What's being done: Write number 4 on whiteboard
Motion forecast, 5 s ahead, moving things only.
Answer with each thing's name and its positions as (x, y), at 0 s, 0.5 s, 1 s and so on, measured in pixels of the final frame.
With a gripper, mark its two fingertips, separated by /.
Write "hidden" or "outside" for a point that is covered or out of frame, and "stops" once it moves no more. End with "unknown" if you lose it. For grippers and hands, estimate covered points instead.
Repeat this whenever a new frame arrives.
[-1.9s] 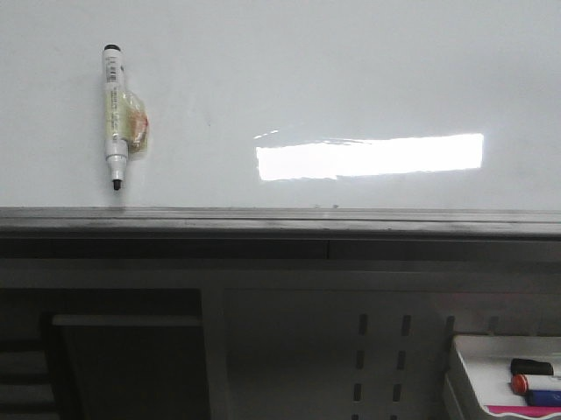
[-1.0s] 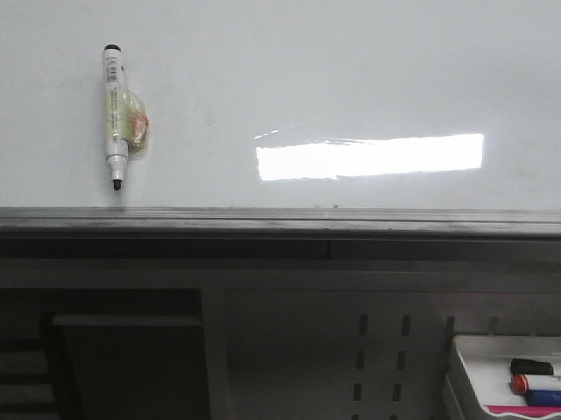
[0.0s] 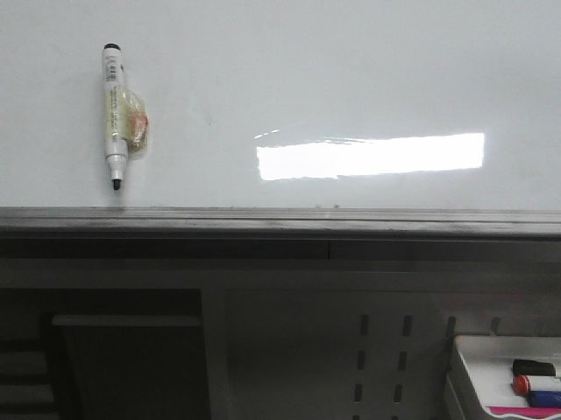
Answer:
white marker with taped red magnet: (117, 118) (117, 118) (117, 118) (117, 118) (117, 118) (150, 110) (191, 99) (232, 89) (237, 83) (236, 80) (235, 78)
left gripper: outside outside outside (14, 73)/(57, 110) (84, 95)/(129, 139) (116, 105)/(150, 150) (138, 112)/(158, 155) (160, 118)/(166, 161) (131, 90)/(145, 137) (89, 55)/(116, 108) (47, 21)/(86, 79)
right gripper: outside outside outside outside outside outside outside (401, 83)/(443, 86) (344, 72)/(384, 75) (296, 60)/(333, 64) (248, 48)/(282, 53)

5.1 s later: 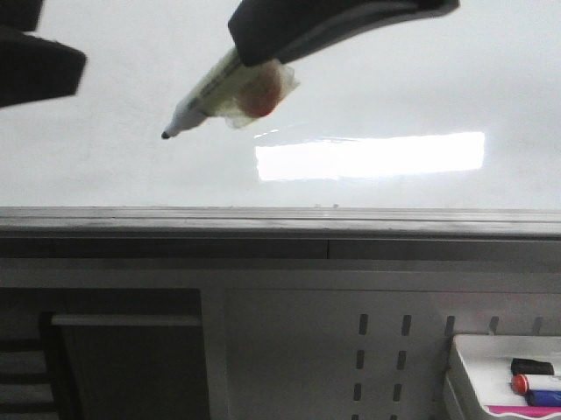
white marker with taped red magnet: (235, 77) (255, 83) (275, 89) (302, 87) (272, 134) (245, 149) (219, 141) (194, 134) (152, 120) (91, 99) (95, 128)
left gripper: (39, 14)/(81, 73) outside outside outside outside outside outside (167, 171)/(183, 201) (140, 133)/(151, 183) (100, 77)/(103, 157) (111, 92)/(108, 171)
right gripper: (238, 45)/(272, 51) (254, 55)/(283, 59) (269, 65)/(295, 68) (298, 64)/(325, 66) (265, 112)/(293, 114) (234, 124)/(266, 125) (206, 111)/(245, 113) (177, 98)/(223, 100) (180, 73)/(247, 74) (184, 37)/(284, 37) (188, 33)/(293, 33)

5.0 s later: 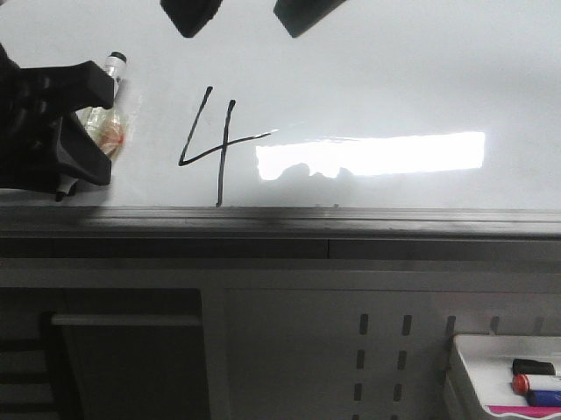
left gripper: (111, 92)/(108, 171) (44, 94)/(82, 78) outside outside outside outside outside outside outside outside outside

